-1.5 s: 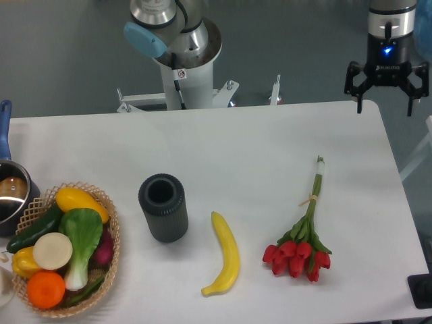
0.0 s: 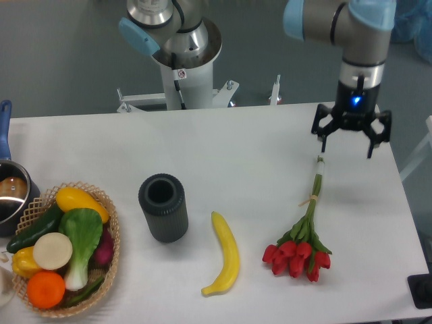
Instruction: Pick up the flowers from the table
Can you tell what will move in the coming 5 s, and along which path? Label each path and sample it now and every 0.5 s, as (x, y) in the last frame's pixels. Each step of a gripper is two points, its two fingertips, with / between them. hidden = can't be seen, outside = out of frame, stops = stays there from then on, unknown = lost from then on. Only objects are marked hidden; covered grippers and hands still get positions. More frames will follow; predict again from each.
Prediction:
bouquet of red tulips: (302, 236) (302, 236) (302, 236) (302, 236) (302, 236) (302, 236) (304, 236) (306, 236) (313, 235) (351, 226) (385, 202)
gripper: (365, 156)/(323, 151) (343, 188)/(306, 179) (334, 205)/(300, 191) (336, 215)/(302, 201) (330, 219)/(297, 204) (324, 219)/(300, 208) (317, 216)/(302, 209) (313, 213)/(307, 211) (317, 210)/(311, 208) (350, 200)/(342, 199) (376, 186)/(368, 184)

